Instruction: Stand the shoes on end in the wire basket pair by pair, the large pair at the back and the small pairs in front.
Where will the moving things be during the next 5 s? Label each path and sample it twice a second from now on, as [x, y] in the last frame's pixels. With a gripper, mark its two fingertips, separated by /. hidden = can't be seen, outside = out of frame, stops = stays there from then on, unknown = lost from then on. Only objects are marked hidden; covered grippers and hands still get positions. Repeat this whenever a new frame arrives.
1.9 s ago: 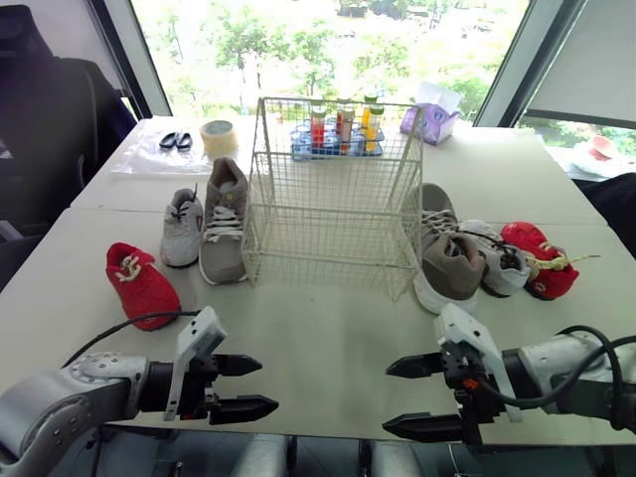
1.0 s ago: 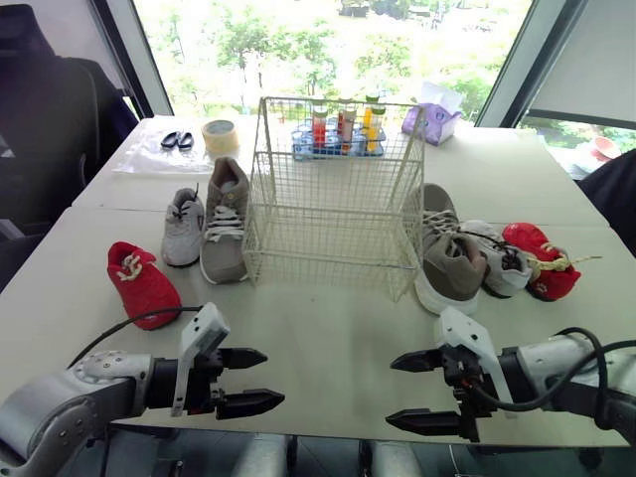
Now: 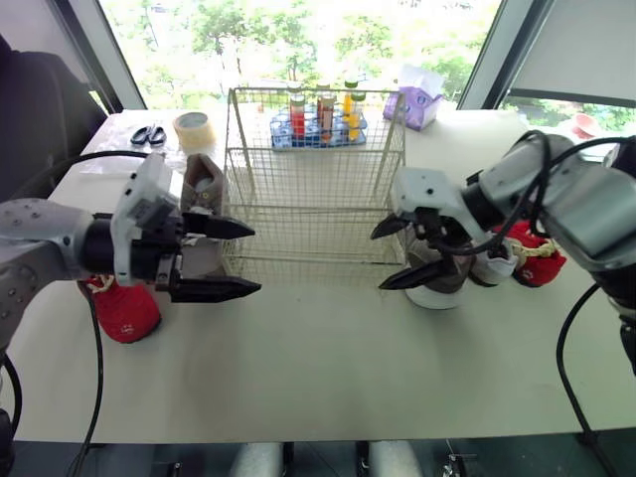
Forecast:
large grey sneaker: [430, 243] [428, 241] [432, 242] [432, 243] [432, 244] [423, 242] [424, 243] [425, 245] [429, 238] [477, 100] [422, 25]
small white shoe: [485, 248] [482, 246] [481, 248] [482, 248] [482, 248] [472, 246] [471, 247] [472, 248] [470, 248] [457, 237] [455, 234]
left gripper: [255, 233]/[261, 286] [273, 237]/[283, 293] [283, 238]/[293, 291] [287, 238]/[297, 291] [293, 237]/[301, 283] [324, 251]/[339, 300] [324, 299]/[343, 347] [315, 327]/[332, 380] [296, 309]/[307, 361] [259, 164]/[266, 185] [243, 26]/[237, 44]
right gripper: [371, 237]/[379, 287] [376, 253]/[373, 265] [375, 262]/[370, 274] [377, 259]/[373, 271] [382, 161]/[363, 203] [490, 226]/[451, 233] [475, 248]/[437, 252] [448, 246]/[423, 252] [452, 244]/[435, 256] [532, 92]/[507, 101] [477, 0]/[459, 0]

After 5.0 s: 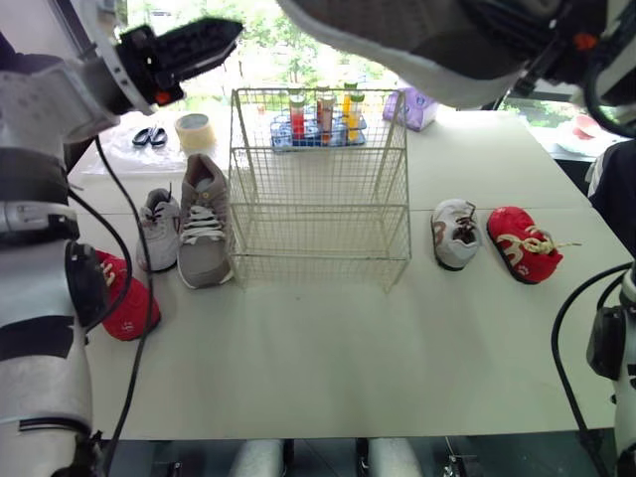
large grey sneaker: [422, 25] [360, 54] [336, 66] [268, 0] [293, 0] [368, 15] [373, 12] [412, 10] [384, 55] [356, 90] [340, 111]
left gripper: [243, 26]/[237, 44] [253, 0]/[248, 25] [254, 53]/[243, 65] [194, 0]/[209, 0] [231, 0]/[238, 0] [306, 45]/[298, 58] [313, 47]/[305, 60] [293, 159]/[279, 162] [253, 186]/[282, 221] [255, 189]/[285, 222] [245, 176]/[277, 205]
right gripper: [477, 0]/[459, 0] [429, 15]/[408, 48] [417, 35]/[399, 68] [561, 58]/[547, 50] [422, 0]/[404, 0] [437, 0]/[412, 0] [447, 0]/[425, 0] [461, 6]/[442, 9] [396, 33]/[379, 52] [391, 48]/[370, 83] [406, 43]/[383, 90]

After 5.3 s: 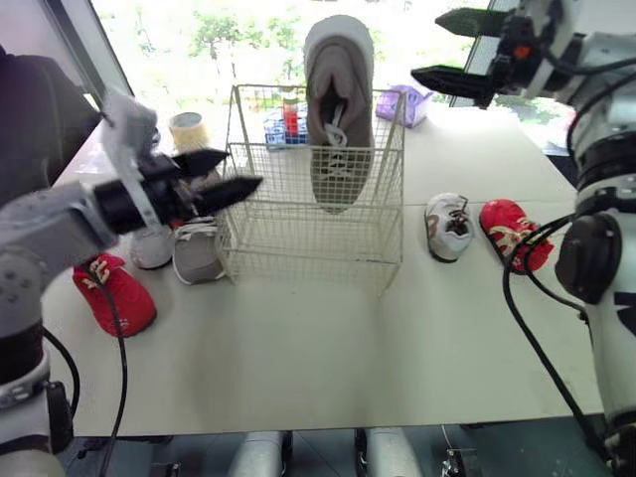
large grey sneaker: [340, 111] [347, 113] [354, 114] [360, 114] [365, 113] [368, 113] [370, 115] [375, 115] stops
large grey sneaker: [201, 219] [205, 217] [209, 215] [199, 165] [179, 81] [215, 40] [288, 28] [296, 76] [291, 95] [298, 105] [303, 114]
small white shoe: [449, 228] [454, 230] [458, 232] [462, 233] [466, 234] [465, 234] [462, 233] [467, 235] [468, 235] [465, 235] [462, 235]
small white shoe: [153, 228] [158, 226] [164, 223] [168, 222] [171, 220] [170, 220] [168, 221] [173, 221] [174, 221] [172, 222] [170, 224]
left gripper: [229, 153]/[263, 179] [218, 165]/[246, 186] [208, 177]/[228, 193] [187, 130]/[204, 146] [160, 44]/[175, 63] [188, 6]/[204, 19] [253, 0]/[270, 0] [263, 69]/[290, 71] [250, 104]/[297, 114] [246, 128]/[285, 145] [258, 171]/[289, 199]
right gripper: [434, 20]/[410, 73] [417, 63]/[395, 121] [400, 105]/[380, 170] [402, 117]/[381, 181] [415, 110]/[393, 167] [435, 99]/[411, 156] [458, 87]/[433, 147] [457, 90]/[429, 147] [454, 101]/[424, 151] [485, 111]/[446, 140] [506, 144]/[460, 153]

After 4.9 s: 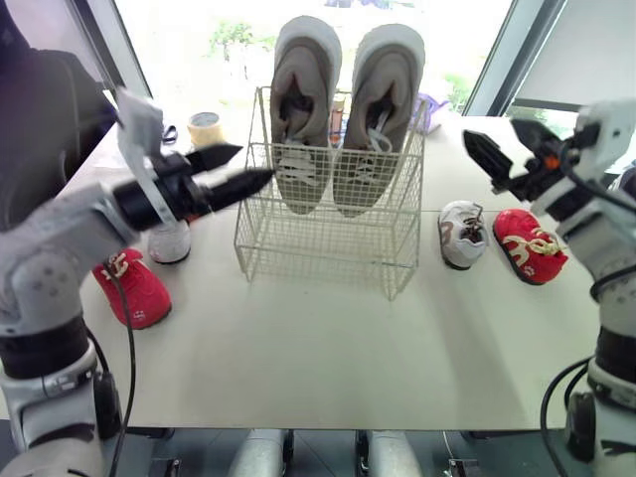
large grey sneaker: [379, 118] [375, 120] [372, 120] [371, 119] [367, 119] [365, 118] [365, 118] [367, 118] stops
large grey sneaker: [303, 113] [300, 116] [297, 116] [296, 115] [291, 116] [288, 115] [289, 115] [291, 115] [297, 113] stops
small white shoe: [462, 235] [460, 235] [459, 235] [491, 206] [578, 21] [384, 34] [347, 70] [332, 80] [306, 0] [323, 0] [350, 12]
left gripper: [243, 147]/[276, 171] [317, 265]/[338, 313] [317, 288]/[334, 342] [294, 255]/[308, 302] [251, 91]/[263, 109] [269, 21]/[276, 51] [275, 35]/[263, 57] [275, 52]/[260, 70] [242, 0]/[253, 1] [268, 0]/[275, 8] [303, 13]/[299, 30]
right gripper: [511, 120]/[463, 131] [487, 241]/[449, 241] [467, 236]/[434, 242] [498, 220]/[471, 229] outside [433, 23]/[402, 91] [417, 55]/[387, 138] [417, 42]/[386, 150] [435, 29]/[425, 51] [376, 0]/[363, 0] [381, 0]/[369, 0]

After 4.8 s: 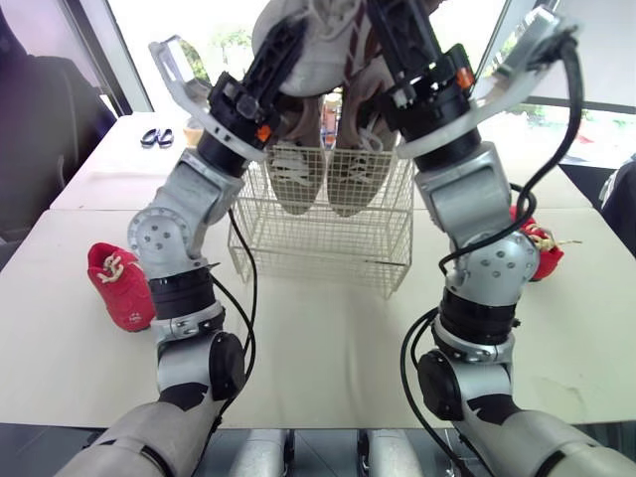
large grey sneaker: [372, 118] [370, 118] [372, 118] [372, 118] [375, 118] [383, 120] [383, 120] [383, 120] [389, 120] [393, 120] [395, 122]
large grey sneaker: [297, 113] [295, 113] [297, 114] [297, 113] [299, 113] [302, 113] [302, 113] [301, 112] [307, 112] [311, 111] [315, 114]
small white shoe: [350, 12] [350, 12] [402, 42] [396, 132] [369, 181] [363, 202] [362, 202] [362, 203] [367, 203] [370, 203] [372, 204]
small white shoe: hidden hidden [167, 226] [167, 226] [168, 226] [167, 226] [165, 226] [164, 226] [170, 224] [170, 192] [211, 171]
left gripper: [303, 16]/[296, 32] [303, 10]/[302, 28] [294, 156]/[318, 174] [293, 215]/[318, 237] [293, 236]/[320, 257] [287, 238]/[312, 258] [213, 209]/[235, 223] [139, 179]/[157, 187] [161, 218]/[175, 226] [154, 189]/[166, 195] [192, 173]/[204, 173]
right gripper: [378, 0]/[366, 0] [386, 0]/[374, 0] [419, 0]/[407, 15] [395, 123]/[384, 136] [383, 144]/[369, 179] [399, 131]/[393, 173] [387, 169]/[387, 222] [375, 207]/[381, 271] [372, 207]/[373, 268] [380, 200]/[378, 262] [391, 196]/[387, 251]

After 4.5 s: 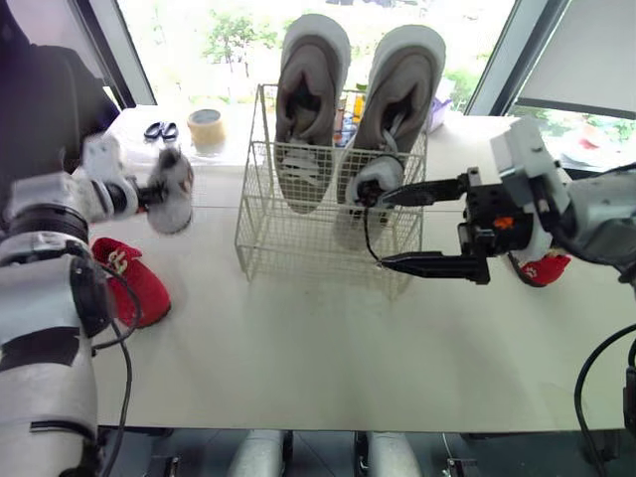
large grey sneaker: [311, 111] [315, 114] [319, 116] [322, 119] [323, 120] [323, 122] [318, 122] [316, 122] [319, 122] [317, 122] [314, 122]
small white shoe: [170, 192] [211, 171] [252, 150] [285, 133] [286, 133] [288, 145] [293, 171] [298, 186] [300, 190] stops
left gripper: [154, 189]/[166, 195] [192, 173]/[204, 173] [230, 157]/[242, 152] [260, 144]/[273, 136] [260, 142]/[274, 138] [261, 151]/[276, 152] [260, 174]/[283, 180] [251, 185]/[288, 197] [273, 204]/[310, 231] [338, 248]/[372, 293] [369, 267]/[399, 318]
right gripper: [380, 200]/[378, 262] [391, 196]/[387, 251] [402, 192]/[395, 240] [411, 188]/[401, 230] [408, 187]/[397, 228] [405, 186]/[392, 226] [403, 185]/[390, 225] [404, 185]/[391, 224] [448, 182]/[428, 214] [535, 217]/[496, 233] [581, 262]/[532, 265]

